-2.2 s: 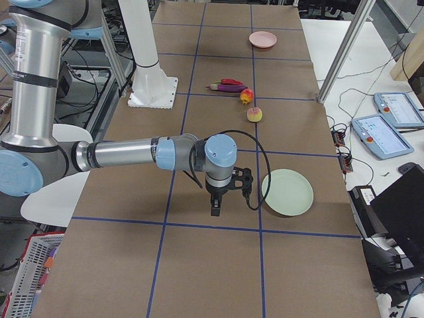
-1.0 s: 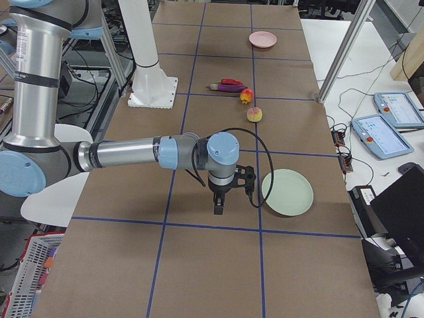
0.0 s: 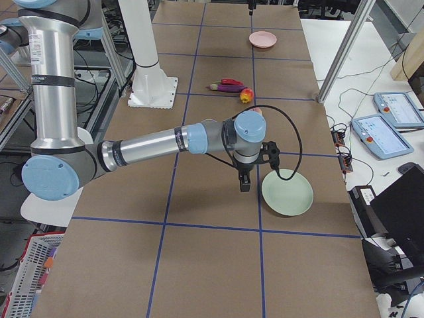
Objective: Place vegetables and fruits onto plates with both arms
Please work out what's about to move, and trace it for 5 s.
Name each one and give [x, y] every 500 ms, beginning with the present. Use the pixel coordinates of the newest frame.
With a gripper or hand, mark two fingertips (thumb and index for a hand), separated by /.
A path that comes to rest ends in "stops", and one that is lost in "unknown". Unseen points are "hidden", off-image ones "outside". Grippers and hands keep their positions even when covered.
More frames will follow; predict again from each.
red chili pepper: [231, 82] [231, 82] [231, 82] [231, 82] [231, 82] [231, 82] [231, 82] [234, 80] [238, 77] [251, 66] [257, 54]
robot's left gripper: [253, 10]/[249, 16] [246, 31]/[244, 37] [238, 54]/[239, 61] [236, 68]/[236, 74] [234, 74]/[234, 80] [232, 77]/[232, 83] [229, 79]/[229, 84] [228, 81]/[228, 85] [233, 77]/[234, 80] [247, 66]/[248, 68] [257, 53]/[258, 56]
robot's right gripper: [240, 166]/[242, 188] [244, 157]/[248, 178] [244, 157]/[248, 178] [247, 153]/[251, 174] [248, 152]/[252, 173] [248, 152]/[253, 173] [248, 152]/[253, 172] [250, 150]/[255, 170] [256, 141]/[262, 161] [262, 119]/[267, 137] [262, 103]/[265, 118]

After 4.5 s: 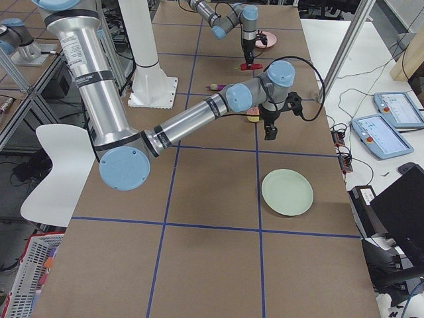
red chili pepper: [251, 66] [257, 55] [263, 44] [269, 32] [271, 28] [273, 25] [275, 21] [273, 19] [271, 17] [268, 16] [265, 25]
yellow-pink peach: [254, 115] [254, 115] [254, 115] [254, 115] [254, 115] [254, 115] [254, 115] [258, 108] [263, 100] [269, 93] [285, 90]
robot's left gripper: [246, 67]/[247, 69] [257, 54]/[258, 57] [264, 38]/[264, 41] [265, 32]/[266, 34] [266, 30]/[267, 32] [267, 28]/[268, 30] [270, 21]/[271, 24] [272, 17]/[272, 20] [271, 15]/[271, 18] [265, 16]/[265, 19] [262, 22]/[261, 25]
robot's right gripper: [262, 121]/[267, 139] [262, 103]/[266, 118] [263, 101]/[266, 114] [260, 99]/[263, 111] [257, 103]/[260, 114] [255, 107]/[258, 118] [253, 108]/[256, 119] [252, 110]/[254, 120] [256, 103]/[259, 112] [265, 90]/[268, 99] [279, 83]/[282, 93]

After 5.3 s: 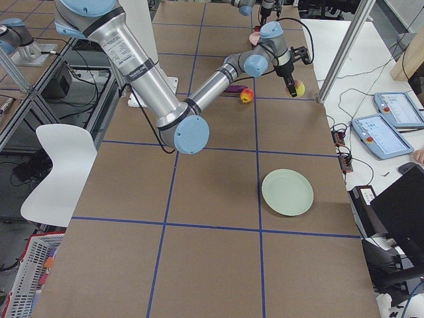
yellow-pink peach: [296, 88] [308, 101] [313, 120] [314, 143] [311, 162] [297, 169] [285, 175] stops
human hand: [419, 163]/[413, 158] [412, 166]/[407, 161] [405, 168]/[399, 163] [398, 169]/[390, 164] [393, 170]/[383, 166] [396, 171]/[386, 169] [399, 172]/[388, 172] [399, 174]/[388, 172] [398, 175]/[387, 172] stops
robot's left gripper: [259, 29]/[259, 32] [257, 33]/[256, 38] [263, 23]/[263, 30] [272, 10]/[273, 18] [275, 5]/[276, 12] [267, 13]/[270, 19] [253, 30]/[255, 36] [243, 43]/[244, 50] [231, 60]/[231, 68] [230, 77]/[230, 85] [230, 82]/[230, 90]
robot's right gripper: [291, 86]/[295, 96] [304, 99]/[309, 109] [313, 115]/[319, 124] [318, 140]/[324, 149] [304, 162]/[309, 172] [288, 167]/[291, 179] [282, 169]/[285, 181] [284, 162]/[287, 178] [294, 145]/[295, 162] [296, 123]/[296, 141] [290, 103]/[291, 120]

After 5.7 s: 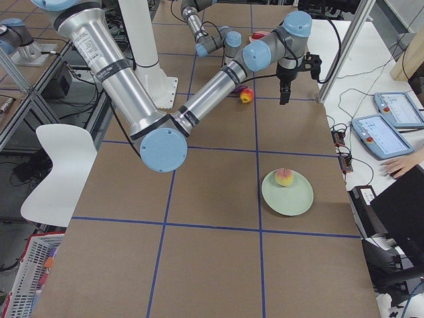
purple eggplant: [228, 88] [239, 73] [250, 57] [258, 42] [267, 26] [274, 12] [277, 7] [276, 8] [275, 11] [273, 14] [272, 17]
human hand: [394, 177]/[384, 174] [391, 176]/[380, 172] [388, 176]/[376, 170] [400, 172]/[389, 168] [412, 169]/[404, 165] [421, 165]/[416, 162] [422, 165]/[416, 160] [419, 163]/[415, 158] stops
robot's left gripper: [227, 87]/[227, 93] [235, 78]/[235, 81] [247, 59]/[247, 62] [259, 41]/[259, 44] [267, 24]/[267, 26] [272, 13]/[272, 16] [275, 8]/[274, 11] [275, 9]/[274, 12] [273, 14]/[272, 17] [272, 16]/[271, 19] [271, 18]/[270, 21]
robot's right gripper: [282, 86]/[282, 104] [274, 78]/[274, 95] [264, 70]/[263, 84] [263, 69]/[261, 81] [258, 76]/[257, 86] [253, 80]/[252, 91] [250, 84]/[249, 94] [249, 86]/[248, 96] [248, 88]/[247, 98] stops

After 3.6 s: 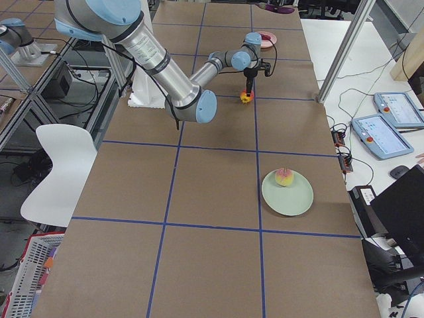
purple eggplant: [276, 9] [274, 12] [273, 14] [272, 17] [271, 19] [271, 21] [269, 24] [266, 29] [262, 33] [261, 36] [261, 37]
red-yellow pomegranate: [246, 96] [246, 96] [246, 96] [247, 95] [250, 91] [253, 87] [261, 84] [273, 82] [286, 79] [298, 98] [310, 124]
robot's left gripper: [274, 10]/[273, 13] [273, 14]/[272, 17] [272, 16]/[271, 19] [271, 18]/[270, 21] [271, 19]/[270, 22] [270, 20]/[269, 23] [266, 28]/[265, 31] [260, 35]/[259, 38] [259, 36]/[258, 39] [262, 31]/[259, 39] [265, 29]/[262, 37]
robot's right gripper: [249, 87]/[248, 96] [248, 88]/[247, 98] [247, 90]/[246, 99] [246, 90]/[245, 100] [246, 91]/[246, 100] [250, 87]/[249, 96] [258, 74]/[257, 84] [272, 67]/[270, 77] [286, 69]/[284, 81] [297, 83]/[298, 95] [316, 107]/[321, 119]

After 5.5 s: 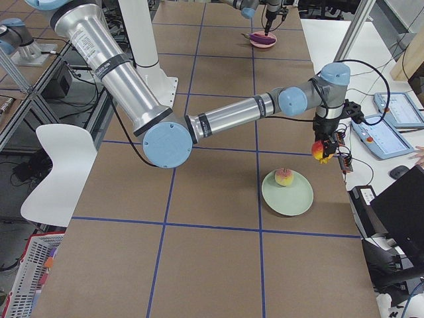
red-yellow pomegranate: [322, 150] [298, 182] [289, 192] [288, 194] [281, 196] [276, 198] [277, 199] stops
human hand: [415, 164]/[408, 158] [410, 164]/[403, 160] [404, 165]/[397, 162] [404, 165]/[395, 162] outside outside outside outside outside outside outside
robot's left gripper: [268, 28]/[265, 36] [271, 27]/[268, 36] [273, 26]/[270, 35] [274, 16]/[271, 25] [274, 3]/[271, 12] outside/[260, 4] outside outside outside outside outside
robot's right gripper: [318, 142]/[325, 155] [296, 173]/[301, 187] [285, 184]/[290, 197] [284, 186]/[289, 200] [286, 181]/[293, 199] [291, 166]/[296, 184] [274, 152]/[278, 172] [253, 156]/[254, 177] [245, 170]/[244, 192] [237, 182]/[235, 205] [230, 189]/[228, 212]

